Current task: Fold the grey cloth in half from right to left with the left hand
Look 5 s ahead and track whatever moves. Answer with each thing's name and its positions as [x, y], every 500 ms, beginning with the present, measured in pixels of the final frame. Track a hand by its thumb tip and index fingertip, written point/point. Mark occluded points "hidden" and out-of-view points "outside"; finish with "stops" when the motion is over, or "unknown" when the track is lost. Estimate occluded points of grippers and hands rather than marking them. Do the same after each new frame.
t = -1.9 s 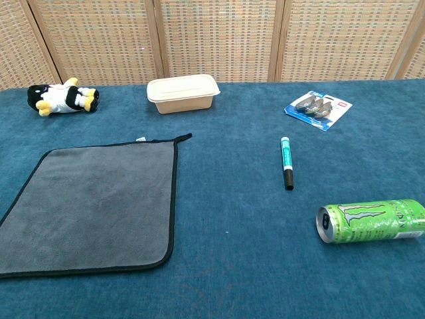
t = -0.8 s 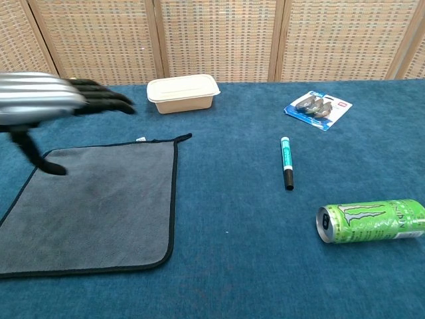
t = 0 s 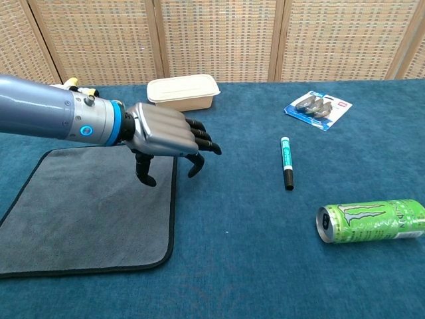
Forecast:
grey and green cloth: [93, 209] [93, 209] [93, 209] [93, 209] [91, 209] [92, 209] [91, 209] [86, 208] [74, 207] [63, 206] [55, 207]
left robot hand: [154, 184]/[190, 176] [156, 192]/[184, 184] [157, 192]/[183, 184] [159, 194]/[183, 186] [153, 191]/[171, 180] [164, 184]/[172, 182] [163, 180]/[170, 179] [147, 170]/[151, 168] [94, 171]/[100, 169] [56, 181]/[63, 178] [39, 189]/[47, 185]

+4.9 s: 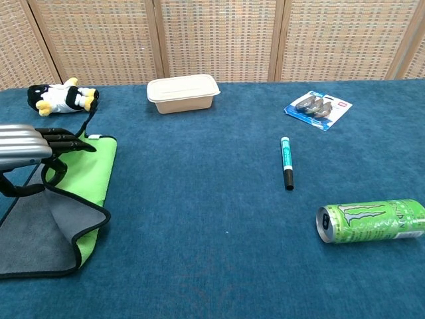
grey and green cloth: [56, 207] [51, 207] [49, 207] [48, 207] stops
left robot hand: [43, 187]/[50, 184] [29, 193]/[37, 189] [19, 195]/[27, 191] [13, 197]/[21, 192] [7, 198]/[25, 193] [2, 187]/[37, 163] [20, 199]/[67, 170] [46, 224]/[95, 208] [39, 221]/[82, 209] [25, 223]/[58, 214] [13, 227]/[34, 220]

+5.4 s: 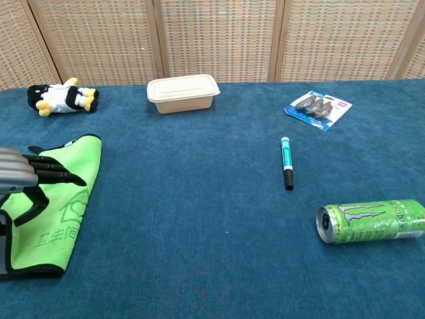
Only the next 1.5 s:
left robot hand: [5, 231]/[16, 223] [0, 234]/[37, 227] [0, 249]/[25, 216] outside

